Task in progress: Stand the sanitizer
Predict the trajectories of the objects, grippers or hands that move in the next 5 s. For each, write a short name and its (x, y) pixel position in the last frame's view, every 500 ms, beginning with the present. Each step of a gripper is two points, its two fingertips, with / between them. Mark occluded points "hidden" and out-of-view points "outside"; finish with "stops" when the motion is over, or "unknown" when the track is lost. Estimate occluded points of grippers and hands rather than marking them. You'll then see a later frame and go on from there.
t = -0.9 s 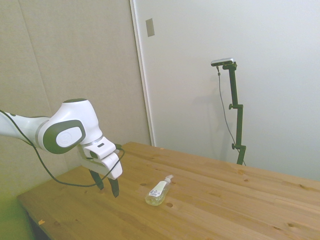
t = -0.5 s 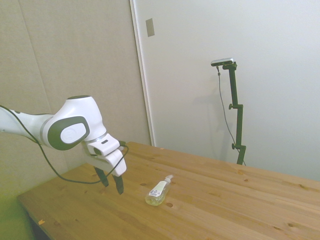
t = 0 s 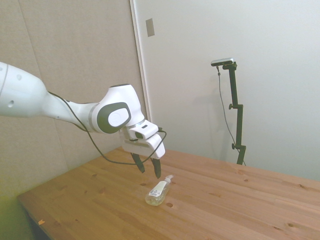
clear sanitizer pump bottle: (158, 192) (158, 192) (158, 192) (158, 192) (158, 192) (159, 192) (159, 191) (157, 188) (158, 179) (165, 175) (171, 171)
gripper: (159, 175)/(145, 170) (168, 168)/(155, 164) (174, 170)/(161, 167) (175, 177)/(162, 173) (177, 181)/(164, 177) (176, 181)/(165, 177) (174, 180)/(168, 178) (173, 178)/(172, 177) (172, 162)/(171, 162) (173, 153)/(173, 153) (177, 150)/(177, 150)

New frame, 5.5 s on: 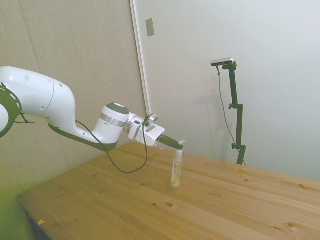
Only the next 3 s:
clear sanitizer pump bottle: (178, 166) (182, 171) (183, 172) (186, 174) stops
gripper: (180, 147)/(180, 146) (183, 150)/(183, 150) (183, 152)/(184, 152) (183, 153)/(184, 151) (181, 154)/(183, 149) (170, 156)/(171, 150) (155, 166)/(152, 161)

